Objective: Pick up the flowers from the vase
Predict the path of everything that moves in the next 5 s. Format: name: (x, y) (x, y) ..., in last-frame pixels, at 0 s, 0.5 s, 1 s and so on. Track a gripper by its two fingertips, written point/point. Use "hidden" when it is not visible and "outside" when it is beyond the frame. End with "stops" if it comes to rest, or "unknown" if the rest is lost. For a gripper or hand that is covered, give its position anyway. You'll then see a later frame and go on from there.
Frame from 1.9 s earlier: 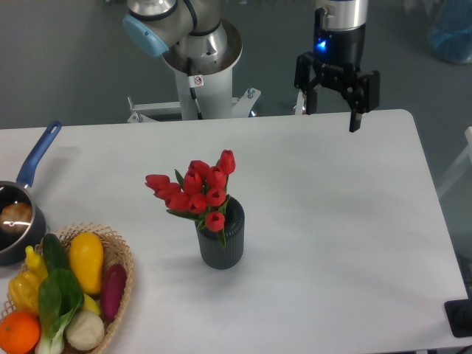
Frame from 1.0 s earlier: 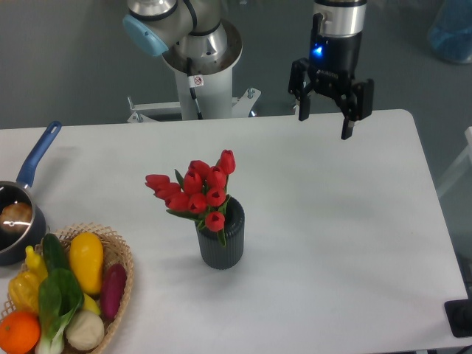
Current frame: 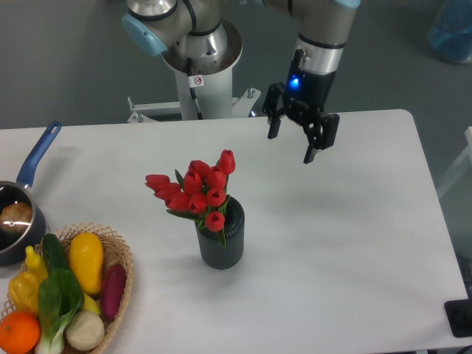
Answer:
gripper: (305, 161)/(272, 139) (282, 178)/(253, 152) (267, 187)/(236, 160) (256, 193)/(224, 165) (245, 199)/(213, 169) (235, 205)/(205, 175) (232, 208)/(202, 176) (228, 213)/(198, 181) (229, 215)/(198, 182) (224, 214)/(199, 187) (220, 211)/(202, 193)

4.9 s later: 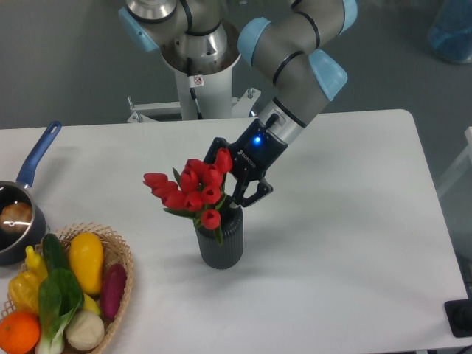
red tulip bouquet: (195, 197) (196, 198) (197, 199) (199, 199) (201, 196) (211, 187) (220, 178) (228, 168) (251, 153) (280, 136) (290, 127)
gripper: (221, 212)/(201, 191) (221, 210)/(206, 195) (218, 208)/(208, 197) (218, 207)/(209, 197) (220, 205)/(211, 196) (230, 196)/(219, 186) (237, 189)/(225, 179) (238, 182)/(225, 172) (258, 167)/(244, 157) (288, 151)/(273, 141) (295, 141)/(280, 131)

